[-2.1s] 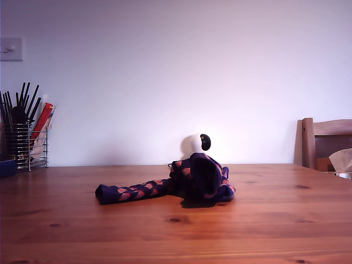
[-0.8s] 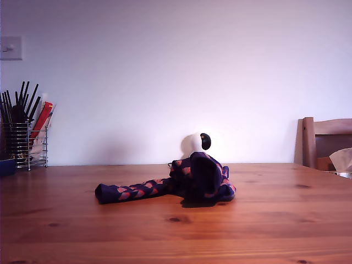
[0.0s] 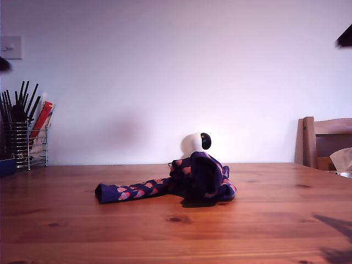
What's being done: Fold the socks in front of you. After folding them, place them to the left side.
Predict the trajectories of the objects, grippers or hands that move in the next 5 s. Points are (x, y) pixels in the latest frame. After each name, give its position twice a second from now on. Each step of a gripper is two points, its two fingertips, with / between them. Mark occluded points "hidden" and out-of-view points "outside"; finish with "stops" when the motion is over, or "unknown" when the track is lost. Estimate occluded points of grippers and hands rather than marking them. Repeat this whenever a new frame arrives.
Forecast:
navy sock with pink diamonds: (205, 178) (205, 178) (205, 178) (205, 178) (205, 178) (205, 178) (204, 177) (204, 163) (214, 135) (228, 128) (241, 121)
robot's left gripper: (9, 67)/(9, 66) (67, 55)/(67, 55) (133, 93)/(133, 93) (169, 138)/(173, 140) (177, 134)/(181, 136) (178, 135)/(182, 137) (178, 135)/(182, 137) (178, 135)/(182, 137) (170, 135)/(174, 137) (191, 128)/(195, 130) (196, 118)/(200, 120)
robot's right gripper: (337, 45)/(337, 46) (273, 55)/(274, 55) (241, 90)/(242, 90) (216, 134)/(221, 133) (210, 156)/(216, 148) (204, 166)/(210, 156) (200, 172)/(203, 166) (201, 125)/(201, 125) (218, 81)/(218, 80) (231, 50)/(231, 49) (248, 56)/(248, 56)

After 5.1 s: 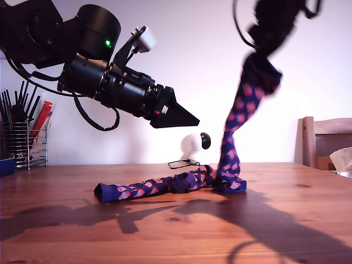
navy sock with pink diamonds: (244, 119) (273, 129) (294, 135) (299, 139) (299, 142) (295, 153) (287, 156) (280, 158) (275, 171) (268, 192) (262, 208)
robot's left gripper: (196, 119)/(200, 121) (197, 117)/(201, 119) (218, 137)/(224, 138) (239, 131)/(241, 131) (261, 168)/(261, 168) (269, 193)/(269, 193) (263, 192)/(263, 192) (261, 192)/(261, 192) (248, 178)/(248, 178) (236, 182)/(236, 182) (237, 182)/(237, 182)
robot's right gripper: (260, 69)/(260, 69) (307, 81)/(307, 81) (312, 83)/(312, 83) (312, 87)/(313, 87) (306, 86)/(306, 86) (296, 114)/(296, 114) (271, 113)/(272, 113) (276, 133)/(276, 133) (276, 133)/(277, 133) (275, 133)/(276, 133) (269, 132)/(274, 134)

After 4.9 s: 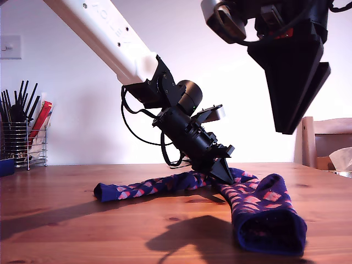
navy sock with pink diamonds: (262, 208) (262, 208) (262, 208) (264, 208) (264, 208) (261, 206) (247, 203) stops
robot's left gripper: (237, 182)/(237, 182) (242, 151)/(242, 151) (221, 161)/(222, 161) (226, 165)/(226, 165) (248, 171)/(248, 171) (240, 206)/(240, 206) (220, 198)/(220, 198) (216, 198)/(216, 198) (216, 197)/(216, 196) stops
robot's right gripper: (277, 132)/(282, 134) (270, 130)/(276, 129) (252, 117)/(256, 115) (247, 143)/(251, 138) (243, 153)/(247, 148) (241, 155)/(245, 150) (240, 163)/(244, 158) (245, 164)/(249, 158) (239, 157)/(244, 152) (235, 172)/(240, 167) (236, 172)/(238, 170)

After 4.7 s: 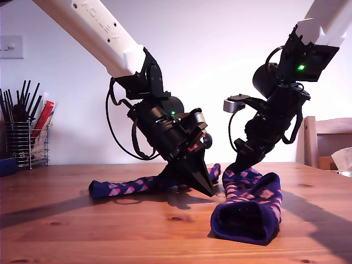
navy sock with pink diamonds: (247, 203) (247, 203) (246, 198) (248, 184) (253, 175) (252, 173) (241, 169) (230, 160) (219, 151) (207, 152) (210, 174)
robot's left gripper: (217, 196)/(217, 196) (219, 192)/(219, 192) (221, 188)/(222, 188) (222, 181)/(222, 181) (236, 179)/(236, 179) (248, 207)/(248, 207) (209, 201)/(209, 201) (210, 201)/(210, 201) (206, 203)/(206, 203) (180, 205)/(180, 205) (175, 205)/(175, 205)
robot's right gripper: (235, 175)/(240, 170) (239, 172)/(239, 171) (238, 157)/(238, 157) (238, 157)/(238, 157) (261, 118)/(261, 117) (259, 119)/(260, 118) (268, 125)/(269, 125) (241, 125)/(241, 125) (228, 75)/(228, 75) (238, 78)/(238, 78) (240, 113)/(241, 113)

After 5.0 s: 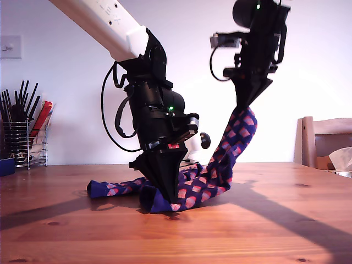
navy sock with pink diamonds: (210, 174) (212, 178) (213, 181) (219, 182) (223, 181) (236, 178) (238, 172) (235, 168) (235, 167) (230, 164) (218, 166)
robot's left gripper: (175, 205)/(175, 205) (176, 197)/(176, 197) (211, 179)/(211, 179) (237, 179)/(237, 179) (236, 183)/(237, 183) (260, 195)/(261, 195) (261, 199)/(261, 199) (241, 186)/(242, 186) (211, 153)/(212, 153) (166, 123)/(166, 123) (133, 93)/(133, 93)
robot's right gripper: (240, 113)/(241, 113) (246, 133)/(247, 133) (250, 134)/(250, 134) (251, 135)/(251, 135) (254, 136)/(254, 136) (255, 122)/(255, 122) (254, 103)/(255, 103) (252, 103)/(253, 103) (254, 103)/(254, 103) (228, 103)/(228, 103) (200, 103)/(201, 103)

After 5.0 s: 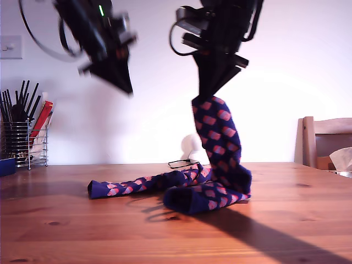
navy sock with pink diamonds: (218, 166) (204, 169) (188, 189) (179, 201) (180, 201) (181, 201) (180, 201) (180, 201) (180, 202) (187, 195) (194, 187)
robot's left gripper: (133, 93)/(133, 93) (130, 73)/(130, 73) (126, 72)/(126, 72) (135, 90)/(135, 90) (147, 139)/(147, 138) (152, 120)/(152, 120) (134, 168)/(134, 167) (137, 168)/(140, 169) (132, 177)/(139, 185) (148, 200)/(149, 203) (162, 152)/(162, 152)
robot's right gripper: (200, 103)/(201, 103) (184, 105)/(184, 106) (161, 102)/(172, 109) (201, 106)/(210, 108) (207, 105)/(208, 105) (210, 132)/(210, 132) (194, 135)/(195, 135) (189, 152)/(189, 152) (194, 171)/(194, 172) (194, 173)/(194, 174) (200, 178)/(200, 178)

